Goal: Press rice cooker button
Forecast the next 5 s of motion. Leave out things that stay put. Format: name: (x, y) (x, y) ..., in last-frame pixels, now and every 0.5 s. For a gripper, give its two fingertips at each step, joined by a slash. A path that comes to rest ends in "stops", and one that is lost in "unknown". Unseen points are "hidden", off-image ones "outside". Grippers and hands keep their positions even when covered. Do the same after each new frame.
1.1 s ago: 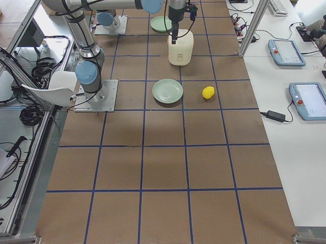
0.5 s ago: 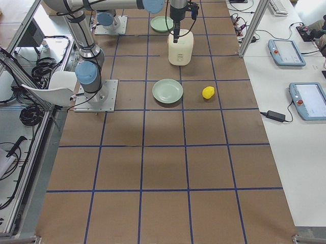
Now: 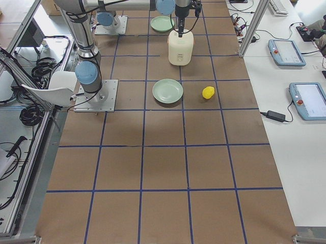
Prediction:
cream rice cooker lid: (181, 37) (181, 37) (181, 37) (181, 37) (181, 37) (181, 37) (181, 37) (181, 37) (181, 35) (182, 27) (182, 20)
black robot gripper: (180, 38)/(180, 37) (182, 39)/(182, 38) (183, 41)/(183, 40) (183, 42)/(183, 40) (184, 42)/(184, 41) (184, 43)/(184, 42) (184, 44)/(184, 43) (184, 44)/(184, 43) (184, 42)/(184, 41) (185, 37)/(185, 36) (186, 31)/(186, 30)

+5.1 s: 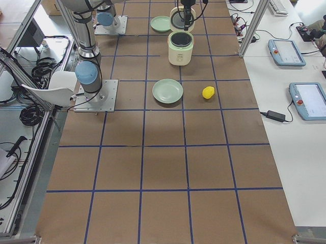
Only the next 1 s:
black robot gripper: (186, 30)/(186, 29) (182, 35)/(182, 34) (179, 39)/(179, 38)

